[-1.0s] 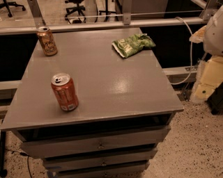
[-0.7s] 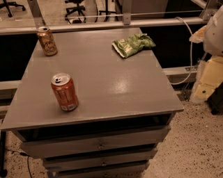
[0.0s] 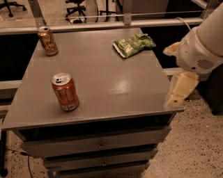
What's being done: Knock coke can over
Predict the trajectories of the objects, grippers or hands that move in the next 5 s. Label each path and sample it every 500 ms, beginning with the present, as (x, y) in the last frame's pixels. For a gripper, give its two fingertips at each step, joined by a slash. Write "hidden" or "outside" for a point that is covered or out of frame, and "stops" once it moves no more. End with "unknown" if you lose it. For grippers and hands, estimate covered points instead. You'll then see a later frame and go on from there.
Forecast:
red coke can: (65, 92) (65, 92) (65, 92) (65, 92) (65, 92) (65, 92) (62, 89) (74, 81) (99, 68) (122, 65) (134, 73)
robot gripper: (168, 107)/(164, 52) (152, 107)/(151, 53) (137, 108)/(137, 55) (118, 108)/(120, 58) (92, 108)/(96, 64) (67, 109)/(73, 70) (54, 101)/(60, 79) (67, 90)/(72, 73) (92, 79)/(96, 61) (117, 77)/(117, 59) (131, 86)/(128, 67)

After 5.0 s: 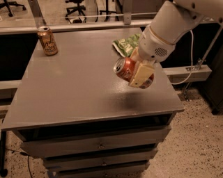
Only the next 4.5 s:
red coke can: (134, 73) (126, 81) (118, 83) (112, 85) (106, 87) (105, 83) (105, 81) (104, 80) (104, 77) (104, 76)
robot gripper: (131, 86)/(128, 67) (125, 94)/(123, 75) (118, 97)/(116, 78) (114, 100)/(111, 77) (117, 107)/(108, 69) (119, 109)/(109, 70) (121, 111)/(111, 70) (129, 104)/(121, 61) (145, 95)/(140, 48) (163, 89)/(161, 40)

